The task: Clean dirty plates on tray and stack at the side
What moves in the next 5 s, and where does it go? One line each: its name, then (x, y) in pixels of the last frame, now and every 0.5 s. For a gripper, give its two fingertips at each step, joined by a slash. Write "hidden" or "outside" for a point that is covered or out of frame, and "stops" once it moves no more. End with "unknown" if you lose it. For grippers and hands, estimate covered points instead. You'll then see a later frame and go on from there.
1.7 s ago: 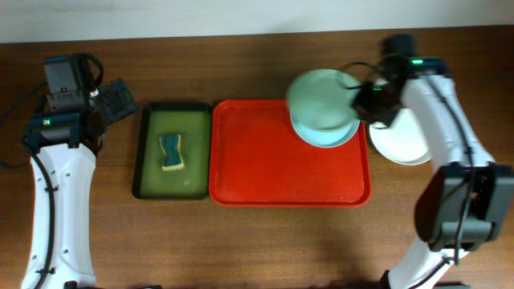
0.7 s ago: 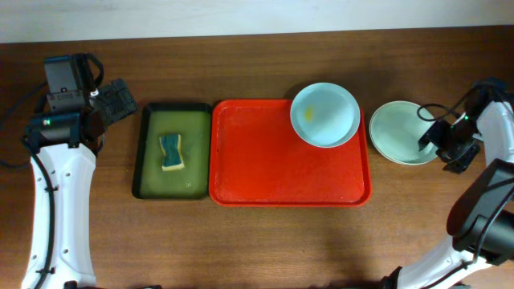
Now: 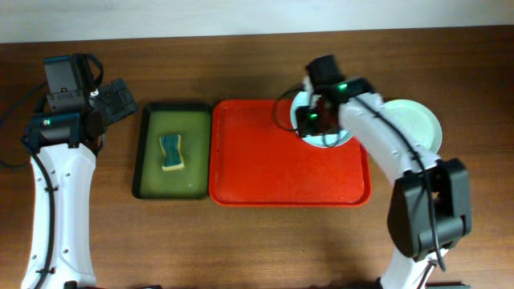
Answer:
light blue plate: (325, 115) (325, 115) (316, 127) (297, 142) (275, 158) (275, 158) (274, 157) (271, 155) (270, 154) stops
robot's left gripper: (80, 115)/(122, 95) (80, 115)/(122, 95) (80, 115)/(122, 95) (80, 115)/(122, 95) (80, 115)/(122, 95) (80, 115)/(122, 95) (80, 115)/(122, 95) (80, 115)/(122, 95) (80, 115)/(122, 95) (80, 115)/(122, 94) (159, 160)/(193, 150)
robot's right gripper: (298, 128)/(316, 126) (288, 122)/(300, 119) (291, 125)/(291, 125) (239, 167)/(242, 167) (280, 141)/(317, 142) (305, 163)/(313, 164) (300, 160)/(307, 161) (304, 157)/(306, 157) (303, 158)/(304, 158) (300, 158)/(300, 158) (299, 157)/(299, 157)

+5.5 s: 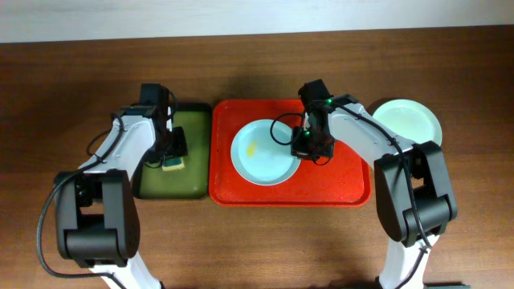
green and yellow sponge: (172, 153) (171, 153) (173, 149) (174, 145) (174, 144) (175, 154) (166, 137) (169, 132) (192, 134) (235, 142) (245, 149)
robot's left gripper: (165, 154)/(182, 150) (173, 154)/(173, 154) (176, 149)/(176, 149) (176, 145)/(176, 145) (176, 144)/(176, 144) (178, 154)/(178, 154) (165, 133)/(165, 133) (164, 132)/(164, 132) (193, 134)/(193, 134) (237, 140)/(237, 140) (251, 150)/(251, 150)
robot's right gripper: (299, 157)/(299, 157) (299, 157)/(299, 157) (299, 157)/(299, 157) (298, 156)/(298, 156) (298, 156)/(299, 156) (298, 156)/(299, 156) (294, 155)/(303, 156) (298, 155)/(298, 155) (293, 156)/(293, 156) stops

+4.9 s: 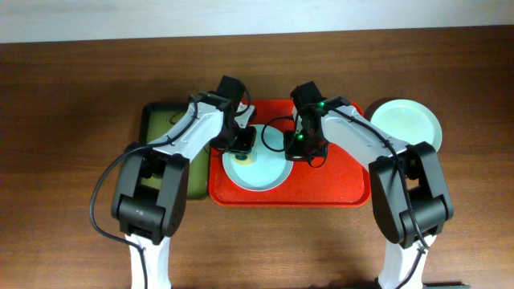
green and yellow sponge: (244, 149) (247, 149) (248, 147) (248, 146) (247, 146) (237, 142) (241, 145) (245, 157) (243, 163) (245, 149) (210, 153)
robot's left gripper: (248, 149)/(248, 149) (249, 149)/(249, 149) (251, 146)/(251, 146) (251, 146)/(251, 146) (258, 152)/(258, 152) (237, 147)/(237, 147) (242, 140)/(242, 140) (246, 159)/(246, 159) (244, 162)/(244, 162) (255, 154)/(255, 154) (168, 143)/(168, 143)

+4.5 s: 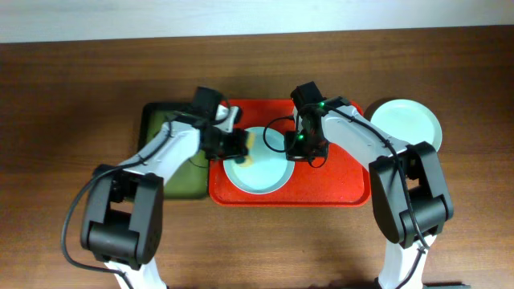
light blue plate: (259, 161) (259, 161) (259, 161) (259, 161) (259, 161) (255, 161) (240, 103) (177, 79) (171, 58) (205, 77) (395, 90)
green and yellow sponge: (245, 149) (210, 153) (181, 156) (173, 158) (165, 161) stops
black basin of greenish water: (173, 151) (166, 150) (161, 150) (167, 151) (173, 151) stops
robot's left gripper: (255, 154)/(255, 154) (168, 143)/(168, 143) (188, 157)/(188, 157) (207, 160)/(207, 160) (168, 162)/(168, 162) (75, 139)/(110, 112) stops
robot's right gripper: (292, 159)/(292, 159) (291, 159)/(292, 159) (291, 159)/(292, 159) (291, 159)/(292, 159) (291, 159)/(292, 159) (285, 161)/(291, 161) (266, 101)/(266, 101) (197, 70)/(198, 70) (193, 52)/(193, 52) (231, 71)/(231, 71) (426, 99)/(426, 99)

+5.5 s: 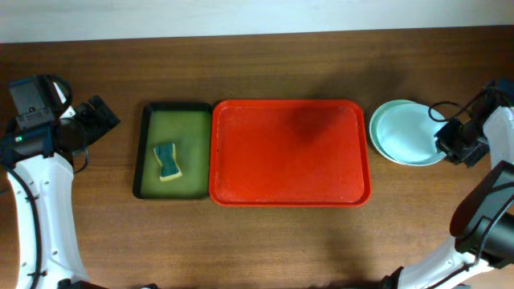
robot's left gripper: (74, 140)/(109, 113) (75, 140)/(109, 113) (74, 140)/(109, 113) (74, 140)/(109, 113) (75, 140)/(110, 113) (75, 140)/(110, 113) (75, 140)/(110, 113) (75, 140)/(110, 113) (67, 136)/(116, 116) (89, 177)/(137, 168) (118, 177)/(158, 172)
robot's right gripper: (438, 152)/(444, 158) (355, 124)/(395, 122) (337, 114)/(377, 107) (366, 99)/(418, 93) (474, 254)/outside (371, 165)/(420, 157) (352, 177)/(393, 171) stops

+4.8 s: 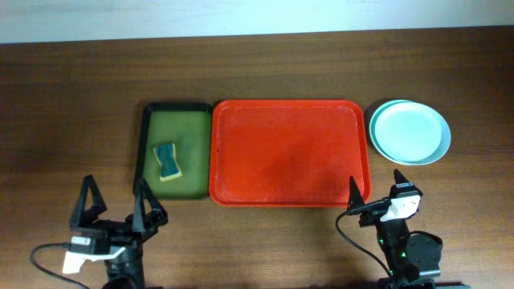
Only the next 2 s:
robot's left gripper: (88, 178)/(137, 181) (124, 186)/(164, 178) stops

